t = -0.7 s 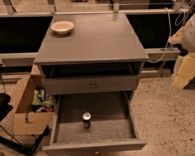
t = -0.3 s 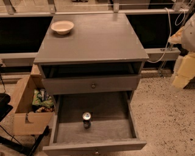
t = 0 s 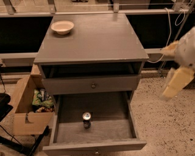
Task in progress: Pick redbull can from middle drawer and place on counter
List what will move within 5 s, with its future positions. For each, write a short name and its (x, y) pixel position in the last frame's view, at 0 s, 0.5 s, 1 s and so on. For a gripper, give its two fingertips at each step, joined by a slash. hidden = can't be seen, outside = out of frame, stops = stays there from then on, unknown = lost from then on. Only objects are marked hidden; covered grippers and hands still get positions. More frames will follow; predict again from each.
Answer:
redbull can: (87, 120) (87, 120) (87, 120) (87, 120) (87, 120) (87, 120) (87, 120) (87, 120) (87, 120) (89, 118) (99, 112)
robot gripper: (161, 51)/(163, 98) (142, 74)/(142, 115) (131, 82)/(128, 119) (123, 84)/(118, 117) (110, 87)/(106, 118) (101, 93)/(97, 121) (94, 98)/(90, 125) (88, 104)/(85, 127) (83, 112)/(82, 125) (84, 109)/(83, 118) (94, 102)/(92, 110)

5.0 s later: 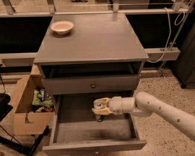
redbull can: (99, 112) (114, 90) (117, 69) (114, 49) (111, 29) (109, 33) (107, 37) (107, 37) (108, 38) stops
robot gripper: (94, 102)/(92, 110) (109, 78)/(107, 85) (112, 56)/(110, 63) (110, 35)/(107, 42) (107, 15)/(104, 21) (105, 21)/(102, 27) (103, 27)/(100, 33) (103, 27)/(100, 33) (106, 26)/(99, 36) (109, 25)/(97, 39) (108, 18)/(94, 34)

